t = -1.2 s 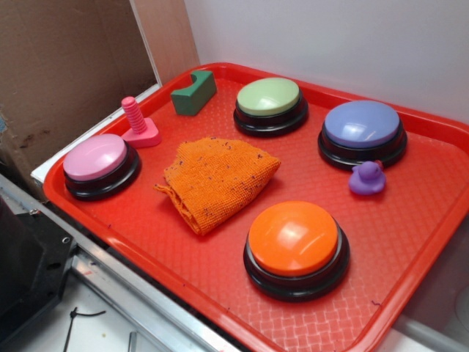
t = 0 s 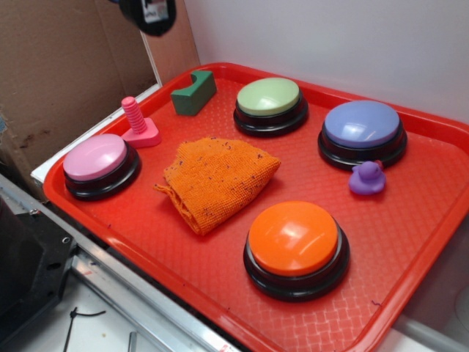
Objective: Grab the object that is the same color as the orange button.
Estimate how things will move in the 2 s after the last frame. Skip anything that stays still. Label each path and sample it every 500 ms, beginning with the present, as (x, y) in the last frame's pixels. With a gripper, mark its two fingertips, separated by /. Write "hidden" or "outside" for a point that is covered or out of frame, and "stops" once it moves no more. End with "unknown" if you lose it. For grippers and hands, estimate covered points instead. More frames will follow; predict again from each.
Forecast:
robot's right gripper: (133, 5)/(164, 29) (145, 16)/(175, 42) (201, 64)/(219, 102) (199, 158)/(209, 196) (196, 166)/(210, 200)

